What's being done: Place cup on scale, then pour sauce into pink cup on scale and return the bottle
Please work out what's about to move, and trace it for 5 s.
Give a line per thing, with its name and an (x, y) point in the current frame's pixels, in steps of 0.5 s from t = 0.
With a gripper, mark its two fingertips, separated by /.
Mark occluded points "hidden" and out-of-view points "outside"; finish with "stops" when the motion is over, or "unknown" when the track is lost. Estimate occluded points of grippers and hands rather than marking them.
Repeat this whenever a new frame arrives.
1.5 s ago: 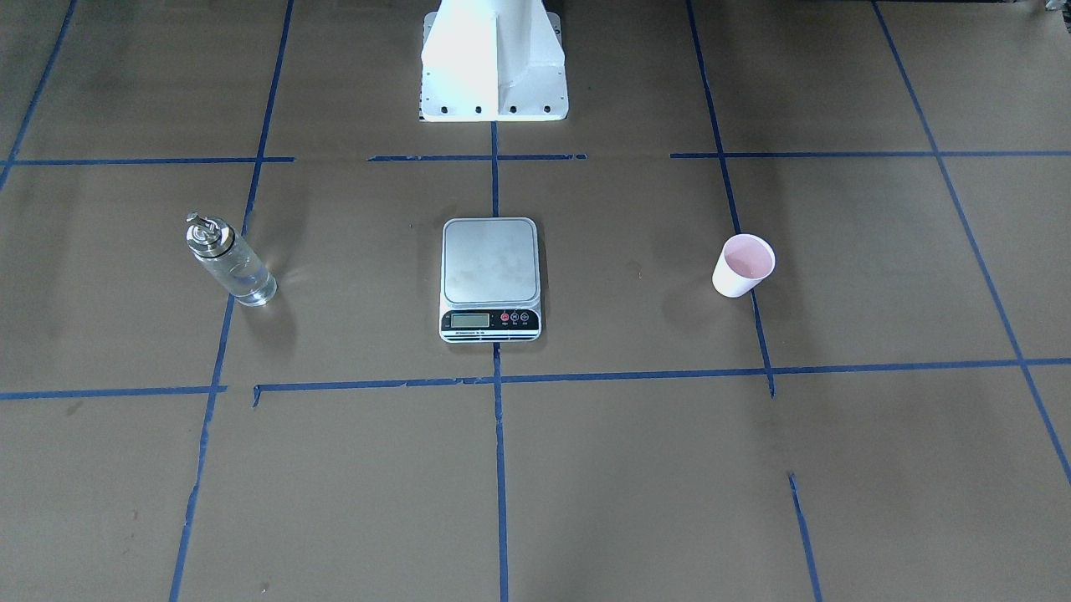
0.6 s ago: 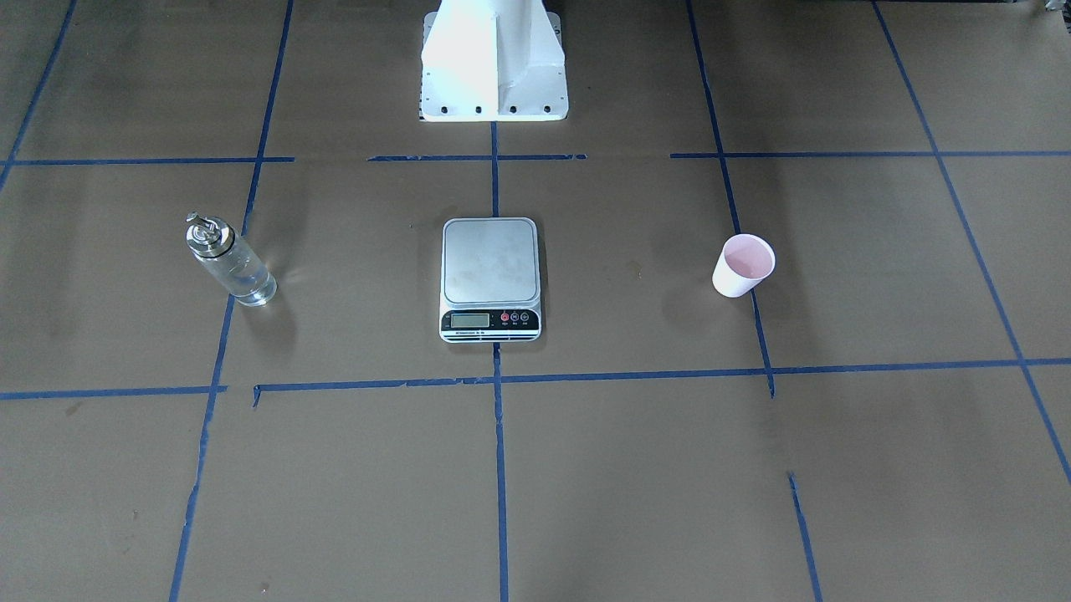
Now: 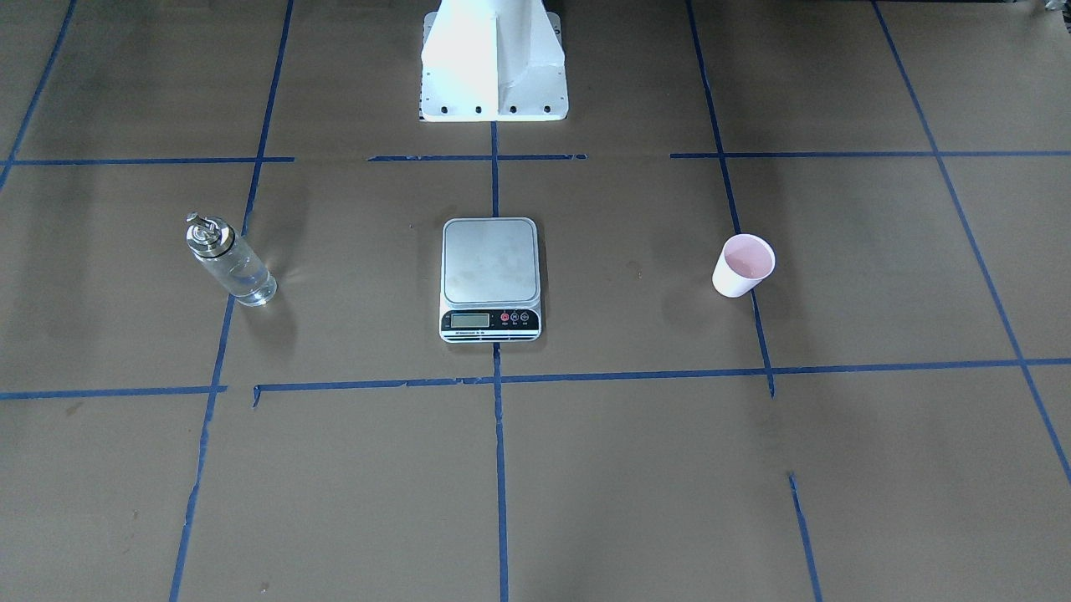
pink cup: (743, 266) (743, 266) (743, 266) (743, 266) (743, 266) (743, 266) (738, 268) (727, 272) (716, 277) (661, 284) (554, 295)
robot's left gripper: outside outside outside (1023, 293)/(957, 262) (887, 288)/(832, 274) (821, 283)/(787, 279) (796, 276)/(764, 273) (777, 275)/(763, 273) (765, 275)/(763, 274) (702, 299)/(700, 299) (579, 298)/(578, 298)

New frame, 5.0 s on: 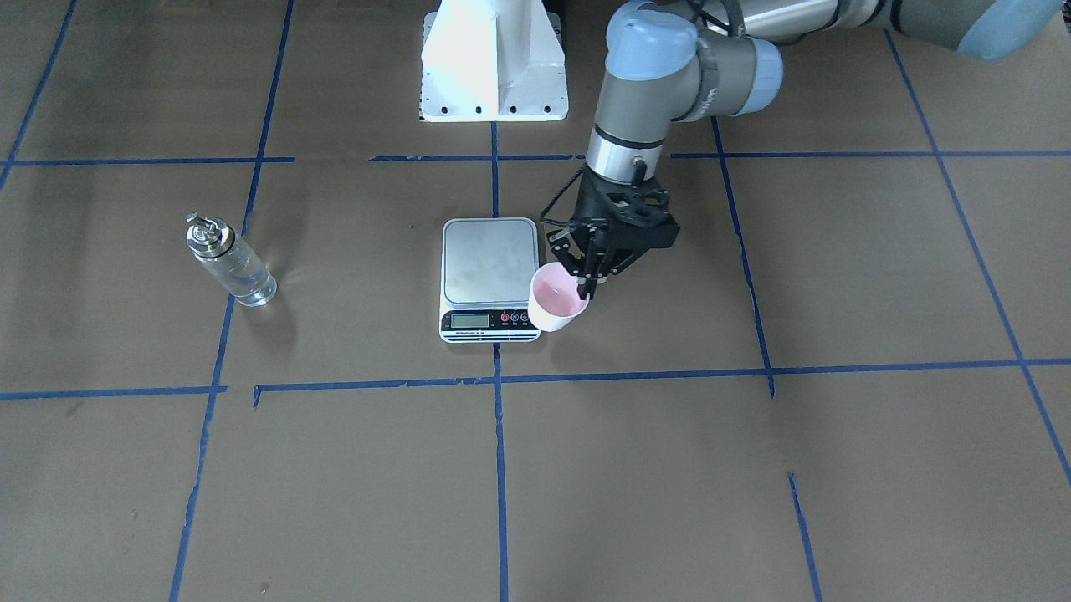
pink cup: (556, 296) (531, 281) (506, 267) (487, 256) stops
robot's left gripper: (585, 299)/(583, 299) (527, 278)/(526, 278) (514, 263)/(512, 262) (515, 258)/(512, 258) (522, 253)/(502, 252) (553, 232)/(490, 218) (696, 279)/(627, 258) (1029, 323)/(938, 294) outside outside outside
robot's right gripper: outside outside outside outside outside outside outside (19, 243)/outside (103, 204)/(31, 222) (183, 174)/(112, 188) (249, 162)/(181, 170)

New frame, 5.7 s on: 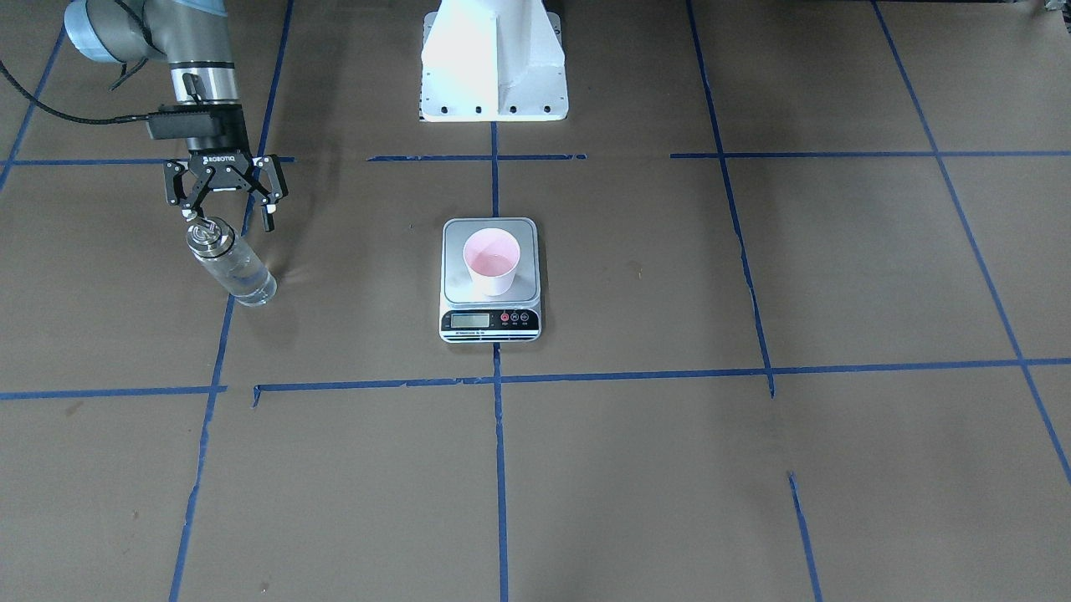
clear glass bottle with metal spout: (233, 263) (233, 263) (233, 263) (233, 263) (233, 263) (233, 263) (230, 263) (229, 262) (239, 255) (249, 249) (261, 243)
robot's right gripper: (269, 229)/(206, 233) (288, 258)/(228, 263) (283, 263)/(221, 267) (276, 266)/(213, 269) (267, 272)/(203, 274) (263, 275)/(198, 276) (256, 280)/(205, 281) (252, 281)/(206, 282) (265, 265)/(215, 268) (268, 261)/(216, 265) (288, 261)/(237, 266)

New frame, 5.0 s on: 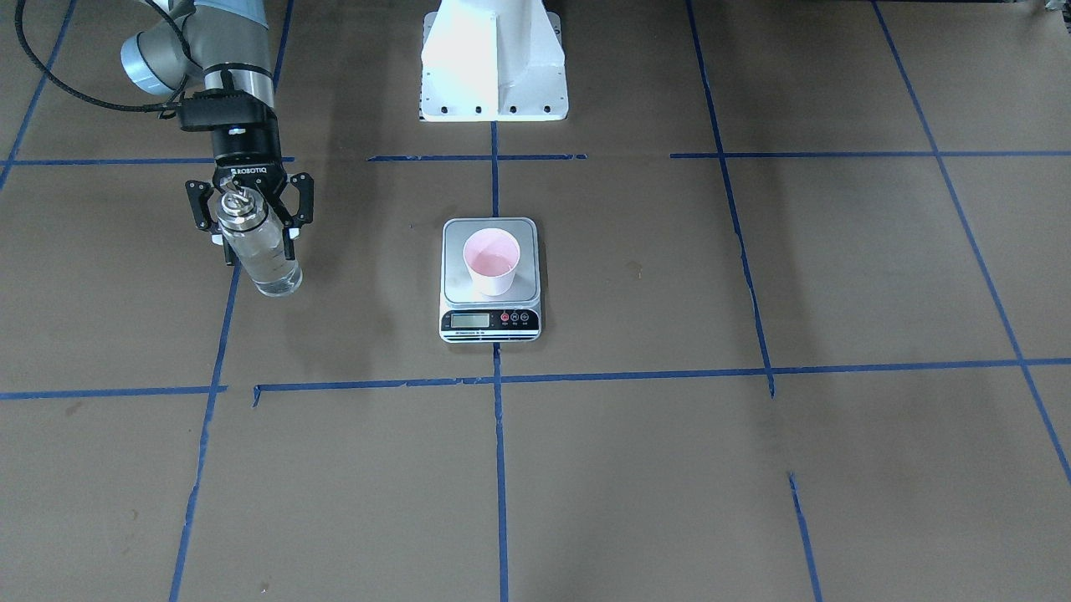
clear glass bottle with metal spout: (259, 242) (288, 249) (316, 256) (341, 261) (352, 264) (364, 267) stops
robot's right gripper: (287, 260)/(236, 266) (311, 269)/(259, 271) (344, 277)/(299, 274) (356, 282)/(323, 275) (366, 293)/(344, 283) (379, 290)/(371, 278) (370, 286)/(373, 271) stops

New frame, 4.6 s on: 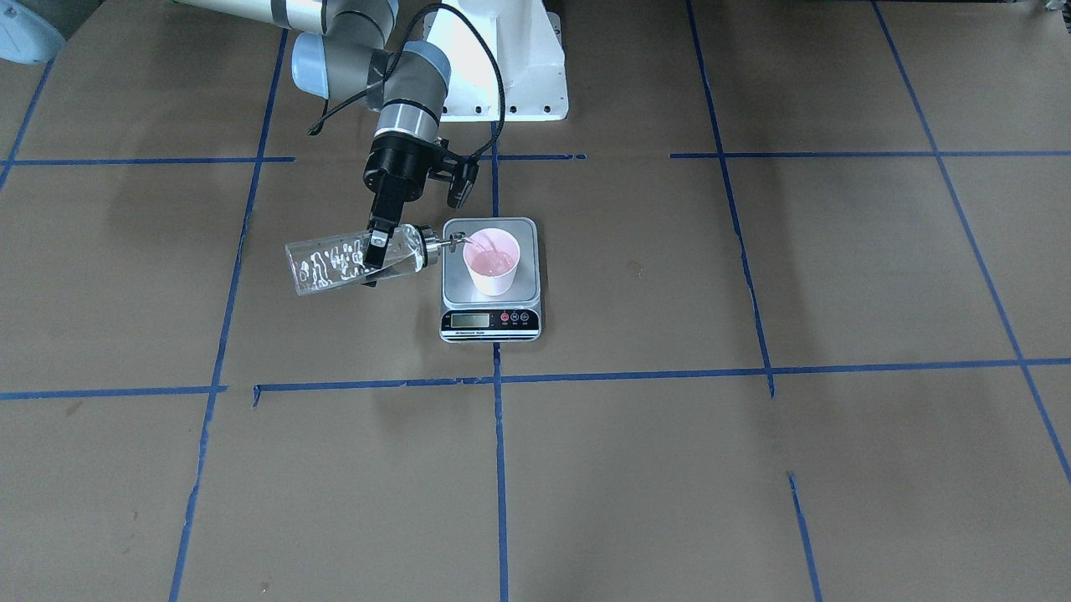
clear glass bottle with metal spout: (360, 259) (368, 261) (376, 263) (376, 263) (353, 258) (330, 253) (306, 250) (277, 252) (249, 254) (232, 257) (230, 260)
robot's right gripper: (367, 283)/(372, 267) (370, 283)/(373, 266) (384, 283)/(375, 267) (404, 282)/(376, 273) (405, 270)/(359, 270) (394, 254)/(344, 261) (337, 267)/(288, 273) (287, 269)/(241, 277) (255, 272)/(209, 279) stops

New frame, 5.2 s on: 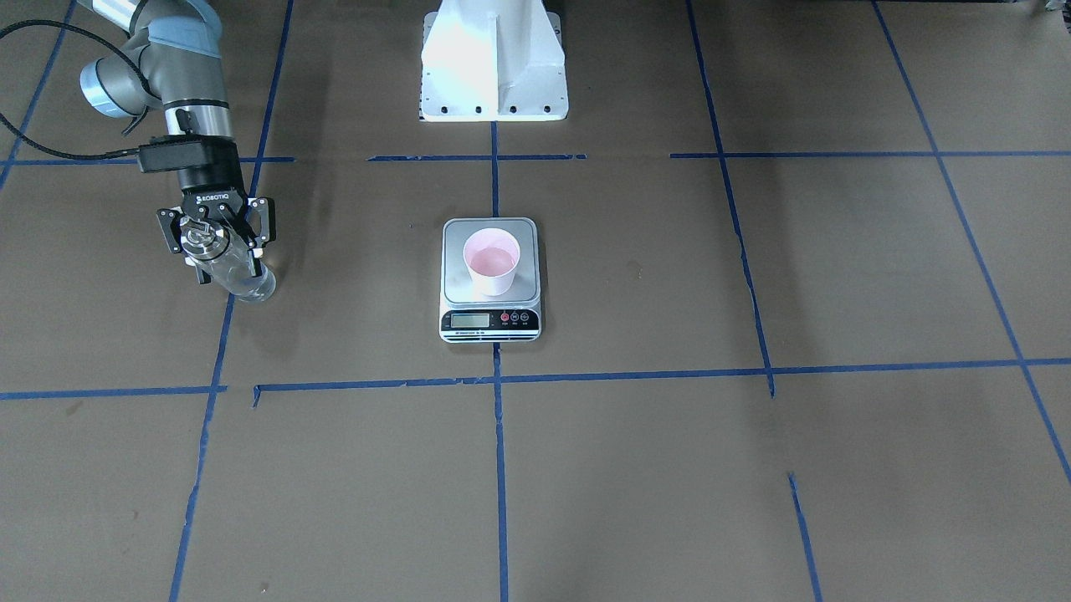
robot's right gripper: (256, 278)/(210, 284) (256, 278)/(210, 284) (254, 279)/(209, 284) (258, 276)/(203, 282) (260, 274)/(197, 280) (264, 270)/(199, 277) (274, 263)/(209, 270) (274, 258)/(210, 265) (276, 246)/(213, 253) (262, 228)/(201, 237) (216, 219)/(154, 229)

